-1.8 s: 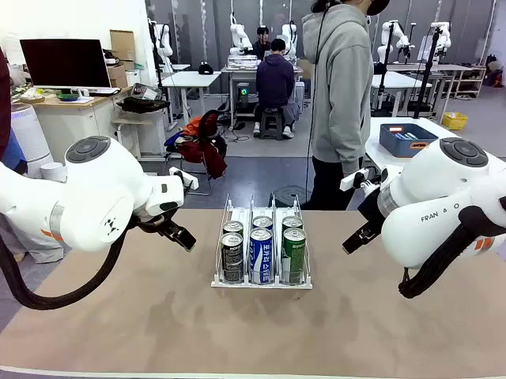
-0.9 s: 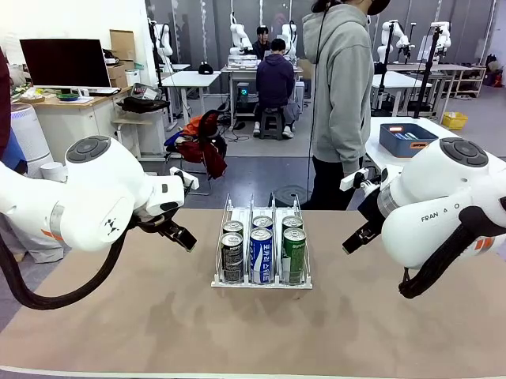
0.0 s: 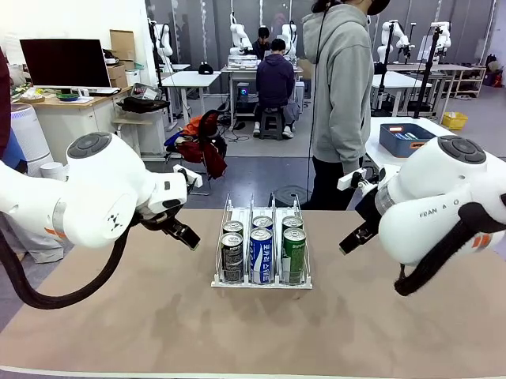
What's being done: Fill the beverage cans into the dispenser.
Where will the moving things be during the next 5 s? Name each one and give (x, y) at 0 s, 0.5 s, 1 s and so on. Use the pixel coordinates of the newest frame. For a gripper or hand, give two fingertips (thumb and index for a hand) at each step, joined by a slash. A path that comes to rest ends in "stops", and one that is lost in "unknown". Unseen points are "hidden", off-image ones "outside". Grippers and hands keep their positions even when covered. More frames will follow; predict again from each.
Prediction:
robot's left gripper: (193, 247)/(169, 231) (189, 234)/(172, 218) (158, 217)/(149, 200) (167, 224)/(157, 207) (164, 219)/(155, 202) (135, 150)/(132, 135) (137, 140)/(131, 125) (140, 134)/(133, 120) (147, 105)/(136, 93) (148, 104)/(137, 92) (149, 90)/(138, 80)
robot's right gripper: (370, 234)/(346, 250) (361, 222)/(338, 231) (379, 187)/(356, 192) (375, 192)/(352, 198) (378, 131)/(363, 135) (388, 126)/(374, 129) (402, 110)/(386, 112) (399, 107)/(384, 109) (401, 83)/(386, 87) (402, 82)/(387, 86) (423, 68)/(408, 75)

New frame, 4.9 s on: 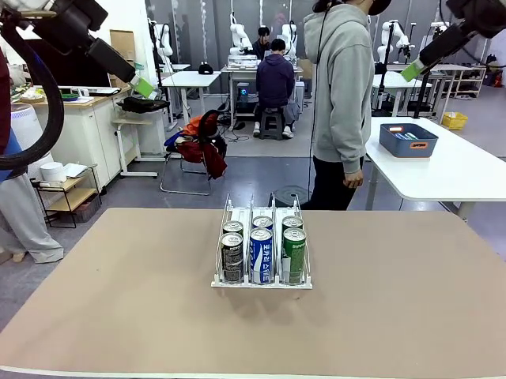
robot's left gripper: (149, 94)/(138, 84) (149, 80)/(136, 70) (149, 81)/(137, 71) (149, 77)/(138, 67) (155, 56)/(144, 48) (161, 51)/(148, 42) (160, 50)/(147, 42) (161, 53)/(149, 44) (161, 53)/(154, 44) stops
robot's right gripper: (418, 73)/(403, 79) (428, 64)/(413, 71) (429, 60)/(413, 68) (429, 59)/(413, 67) stops

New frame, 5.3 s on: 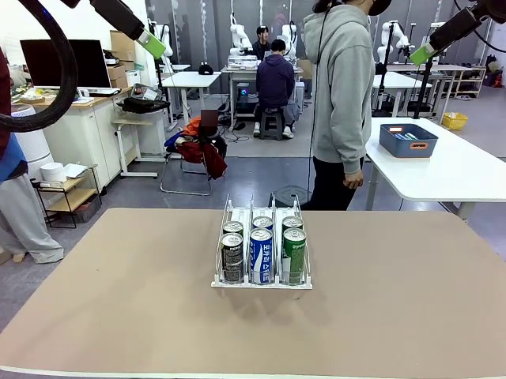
black Pepsi can: (402, 138) (402, 138) (402, 138) hidden hidden hidden hidden hidden hidden (274, 133) (270, 137)
blue plastic basket: (408, 141) (408, 141) (408, 141) (407, 132) (402, 115) (395, 112) (379, 117) (331, 128) (293, 131) (274, 138) (272, 142)
hand on the left: (361, 184)/(357, 187) (361, 184)/(357, 187) (403, 140)/(398, 147) (423, 135)/(416, 141) (417, 115)/(409, 121) (398, 112)/(390, 119) (361, 115)/(355, 123) (294, 115)/(294, 128) (252, 117)/(249, 129) (235, 124)/(229, 133) (232, 126)/(228, 135)
hand on the right: outside outside outside outside (390, 100)/(393, 100) (391, 98)/(395, 99) (392, 104)/(398, 105) (357, 113)/(368, 119) (326, 115)/(338, 135) (311, 119)/(321, 149) (308, 122)/(319, 153)

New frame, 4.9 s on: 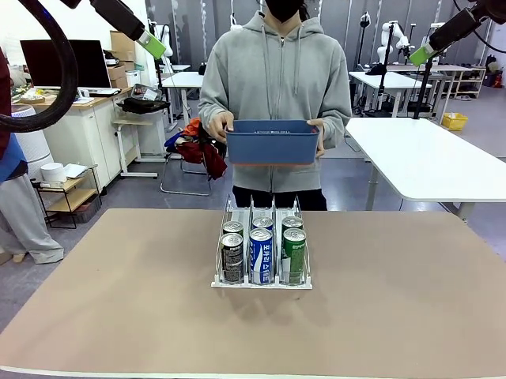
black Pepsi can: (270, 137) (270, 137) (273, 133) (274, 119) (225, 73) (191, 101) (182, 112) (188, 112) stops
blue plastic basket: (272, 142) (271, 142) (274, 141) (277, 139) (278, 136) (285, 134) (287, 135) (287, 138) stops
hand on the left: (231, 129)/(226, 139) (239, 113)/(234, 118) (265, 126)/(271, 131) (267, 114)/(277, 126) (225, 78)/(232, 88) (204, 103)/(191, 117) (200, 112)/(178, 129) (206, 111)/(183, 128) stops
hand on the right: (308, 122)/(319, 154) (307, 122)/(319, 152) (311, 119)/(322, 150) (314, 119)/(323, 151) (314, 114)/(326, 145) (320, 112)/(334, 144) (322, 114)/(335, 147) (323, 118)/(334, 151) stops
robot's left gripper: (161, 53)/(154, 44) (161, 53)/(154, 44) (161, 53)/(154, 44) (161, 53)/(154, 44) (161, 53)/(154, 44) (161, 53)/(154, 44) (161, 53)/(154, 44) (161, 53)/(154, 44) (161, 53)/(154, 44) (161, 53)/(154, 44) (161, 73)/(152, 58)

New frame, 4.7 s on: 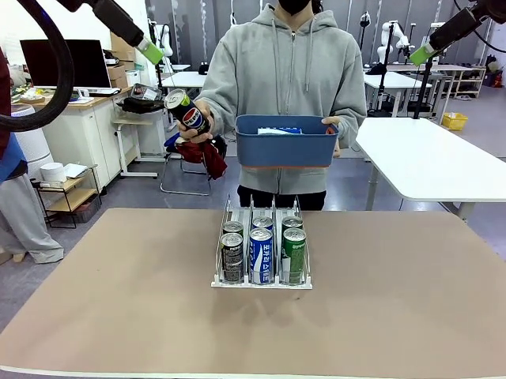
robot's left gripper: (159, 58)/(151, 48) (164, 78)/(153, 61) (174, 88)/(160, 70) (177, 90)/(163, 74) (179, 91)/(165, 75) (181, 99)/(167, 84) (182, 107)/(169, 93) (186, 109)/(172, 97) (186, 109)/(173, 98) (184, 106)/(180, 103) (185, 108)/(176, 100)

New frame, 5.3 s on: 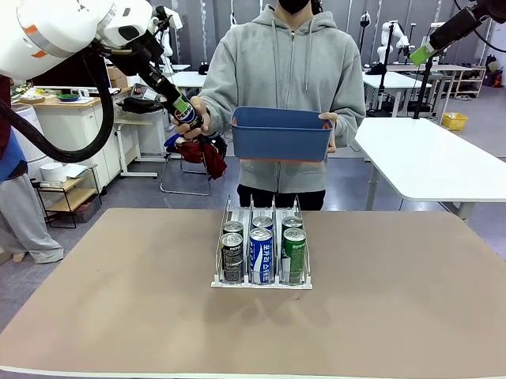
black Pepsi can: (183, 109) (183, 109) (183, 110) (184, 111) (184, 113) (184, 113) (184, 113) (185, 114) (189, 126) (192, 154) (189, 169)
blue plastic basket: (281, 134) (282, 135) (281, 133) (280, 130) (279, 129) (281, 126) (283, 124) stops
hand on the left: (201, 108)/(177, 123) (202, 108)/(177, 123) (202, 108)/(177, 123) (203, 100)/(166, 128) (210, 111)/(199, 150) (223, 109)/(224, 143) (230, 105)/(233, 136) (234, 103)/(237, 134) stops
hand on the right: (319, 116)/(329, 151) (319, 117)/(330, 151) (319, 115)/(328, 150) (318, 112)/(328, 147) (316, 111)/(327, 146) (319, 107)/(329, 142) (324, 104)/(330, 139) (329, 104)/(331, 137) stops
robot's left gripper: (183, 108)/(175, 100) (184, 108)/(175, 99) (184, 108)/(175, 100) (184, 108)/(175, 100) (184, 109)/(175, 100) (184, 109)/(175, 100) (184, 109)/(175, 100) (184, 109)/(175, 100) (190, 120)/(181, 110) (191, 151)/(184, 136) (186, 170)/(181, 153)

